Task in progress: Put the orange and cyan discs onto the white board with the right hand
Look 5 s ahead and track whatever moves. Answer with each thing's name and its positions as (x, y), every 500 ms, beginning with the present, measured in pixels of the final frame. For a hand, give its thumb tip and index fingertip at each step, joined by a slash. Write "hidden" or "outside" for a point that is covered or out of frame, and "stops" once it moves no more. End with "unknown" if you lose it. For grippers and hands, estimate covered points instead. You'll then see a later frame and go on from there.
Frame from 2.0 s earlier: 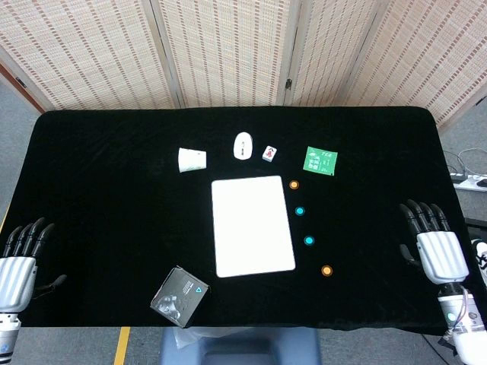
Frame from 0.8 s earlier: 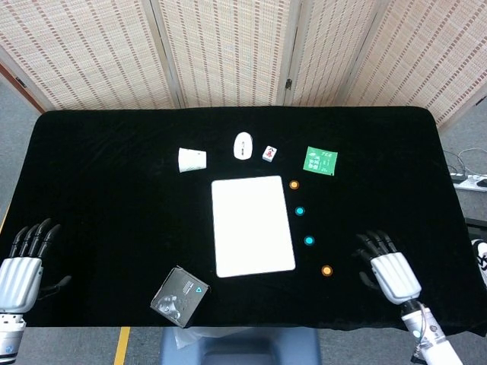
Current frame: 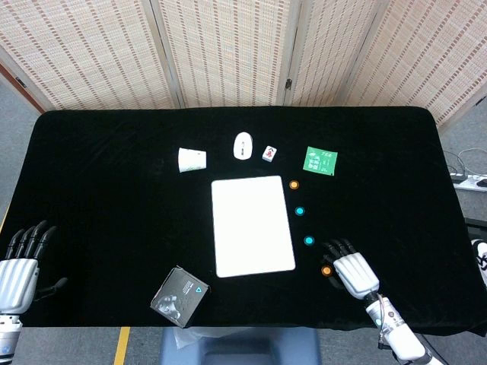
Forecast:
orange disc: (326, 271) (326, 269) (314, 265) (276, 258) (249, 257) stops
right robot hand: (330, 277)/(323, 262) (329, 275)/(323, 262) (317, 271)/(312, 257) (280, 263)/(273, 250) (266, 247)/(256, 233) (294, 212)/(285, 194) (300, 195)/(293, 178) (296, 192)/(290, 179) (296, 191)/(292, 179) stops

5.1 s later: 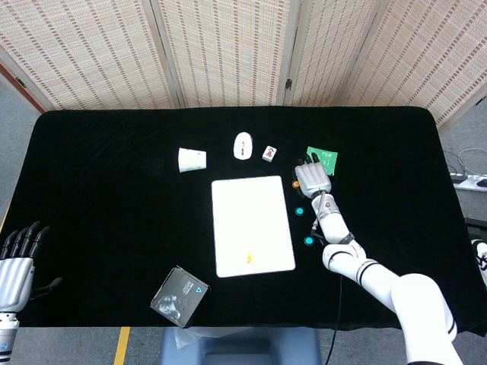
orange disc: (296, 184) (281, 208) (275, 253) (265, 258) (259, 257) stops
cyan disc: (309, 240) (309, 240) hidden (309, 240) (309, 240) (309, 240) (309, 240) (309, 240) (309, 240) (304, 235) (260, 233)
right robot hand: (298, 190)/(294, 178) (285, 213)/(277, 202) (279, 258)/(269, 249) (269, 262)/(259, 254) (269, 259)/(258, 250) (297, 243)/(287, 230) (314, 244)/(305, 229) (315, 247)/(306, 232) (312, 246)/(305, 233) (306, 240)/(300, 230) (263, 238)/(255, 228)

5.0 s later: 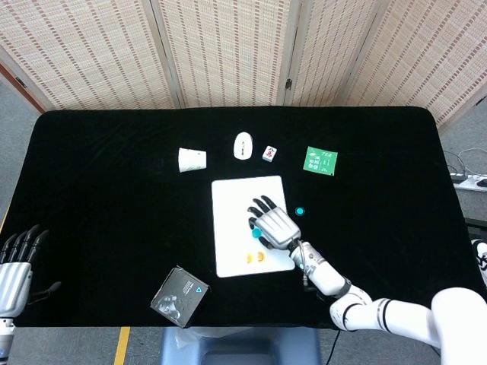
cyan disc: (256, 233) (244, 230) stops
cyan disc: (300, 211) (300, 211) hidden (300, 211) (300, 211) (299, 209) (282, 214) (258, 225) (255, 228) stops
right robot hand: (259, 238)/(252, 228) (250, 234)/(239, 221) (285, 216)/(276, 200) (302, 216)/(296, 202) (302, 216)/(296, 203) (300, 214)/(296, 203) (285, 219)/(279, 208) (261, 230)/(255, 219) (259, 232)/(250, 218) (280, 223)/(267, 199) (310, 210)/(298, 179)

